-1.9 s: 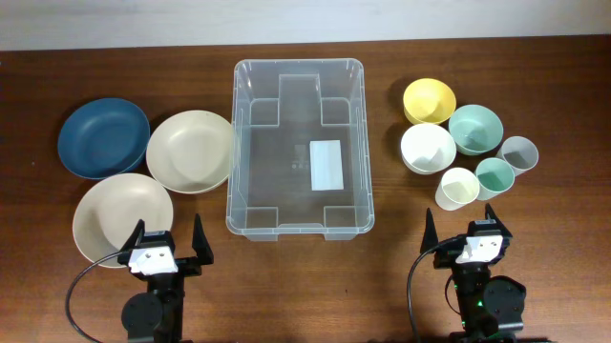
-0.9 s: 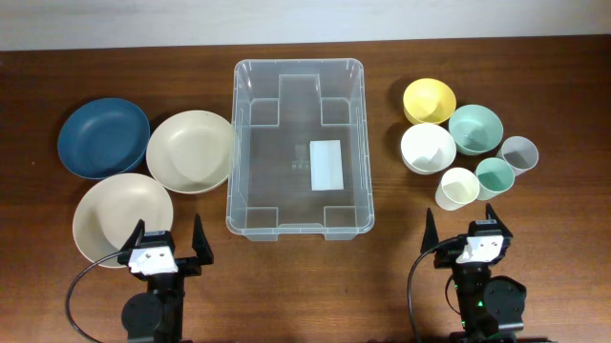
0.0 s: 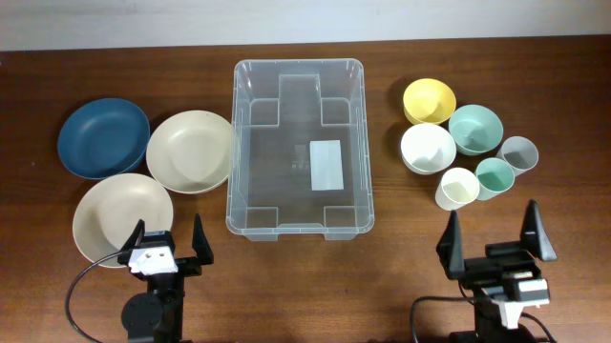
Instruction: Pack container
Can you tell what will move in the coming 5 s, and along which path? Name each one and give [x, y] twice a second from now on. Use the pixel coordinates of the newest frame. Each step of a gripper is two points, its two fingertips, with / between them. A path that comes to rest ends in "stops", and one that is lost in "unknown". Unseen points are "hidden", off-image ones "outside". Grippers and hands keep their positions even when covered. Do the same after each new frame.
robot's right gripper: [456, 211]/[526, 202] [478, 242]/[558, 235] [473, 229]/[551, 220] [493, 102]/[577, 92] [513, 55]/[582, 64] [576, 96]/outside [583, 132]/outside [523, 144]/[558, 160] [512, 152]/[539, 163] [517, 156]/[532, 162] [521, 158]/[527, 160]

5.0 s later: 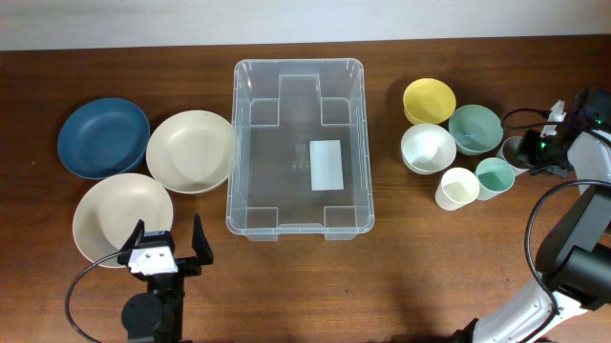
grey cup: [517, 156] [522, 154] [523, 144] [511, 105] [399, 126] [326, 158] [324, 184] [329, 200] [327, 202] [330, 200] [336, 199]
robot's right gripper: [521, 158]/[527, 160] [528, 160]/[528, 160] [551, 149]/[551, 149] [522, 105]/[522, 105] [398, 105]/[398, 105] [333, 147]/[333, 147] [337, 173]/[337, 173] [342, 193]/[342, 193] [338, 193]/[338, 193] [341, 194]/[341, 194] [348, 192]/[348, 192]

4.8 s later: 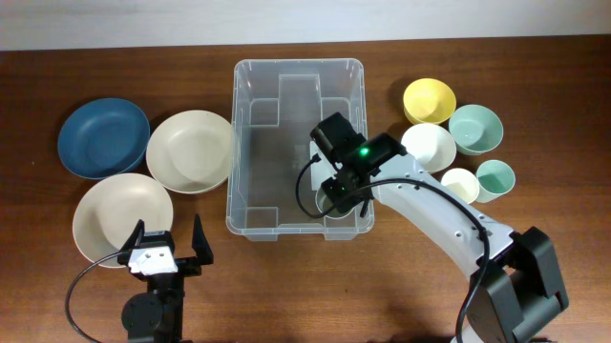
robot's right gripper: [348, 192]/[348, 191] [350, 194]/[350, 194] [349, 195]/[350, 195] [341, 196]/[352, 189] [345, 147]/[358, 140] [478, 115]/[496, 116] [541, 133]/[557, 140] [512, 162]/[527, 169] [499, 172]/[515, 179] [496, 176]/[509, 182] [500, 182]/[500, 182]

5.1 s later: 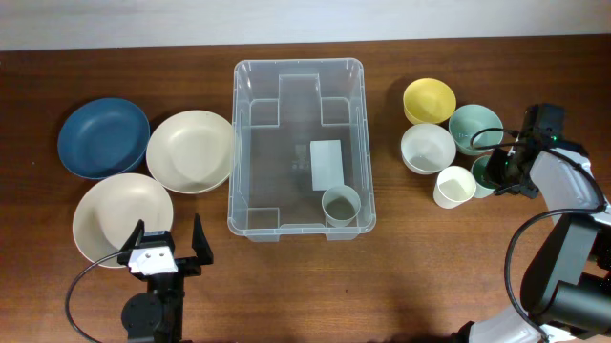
mint green cup: [490, 176] [476, 172] [430, 159] [385, 146] [366, 155] [355, 172] [347, 188] [347, 195] [343, 203] stops
robot's right gripper: [500, 182]/[500, 182] [513, 169]/[513, 169] [497, 118]/[497, 118] [393, 128]/[393, 128] [357, 164]/[357, 164] [356, 179]/[356, 179] [356, 180]/[356, 180] [358, 185]/[358, 185] [354, 190]/[365, 183] [360, 166]/[373, 160] [464, 156]/[482, 158]

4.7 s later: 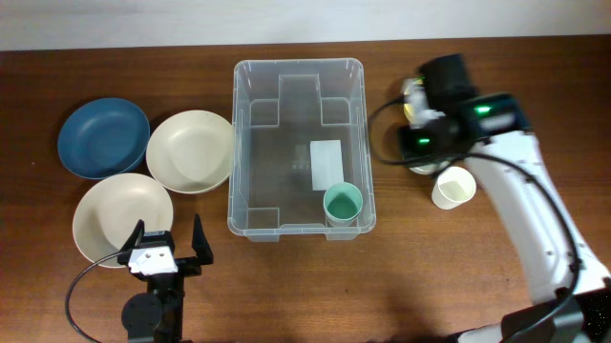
cream cup: [453, 188] [453, 188] [453, 188] [454, 188] [427, 181] [394, 172] [360, 164] [344, 180] [346, 188] [345, 196] [344, 200]
robot's right gripper: [407, 153]/[423, 150] [481, 155]/[498, 160] [458, 179]/[473, 183] [455, 182]/[469, 186] [459, 190]/[460, 190] [470, 158]/[470, 158] [373, 146]/[373, 146] [348, 177]/[349, 177] [357, 183]/[357, 183] [343, 184]/[369, 169] [390, 131]/[425, 124]

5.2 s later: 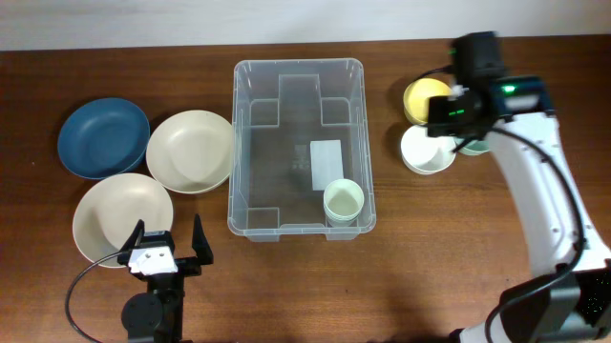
small white bowl: [428, 149] [428, 149] [427, 148] [422, 148] [416, 152] [415, 155] [414, 157] stops
robot's right gripper: [435, 122]/[472, 123] [438, 140]/[464, 146] [430, 156]/[446, 161] [428, 164]/[441, 168] [432, 165]/[432, 165] [441, 157]/[441, 157] [470, 120]/[470, 120] [504, 115]/[537, 126] [492, 122]/[519, 132] [479, 139]/[504, 148] [496, 146]/[513, 153]

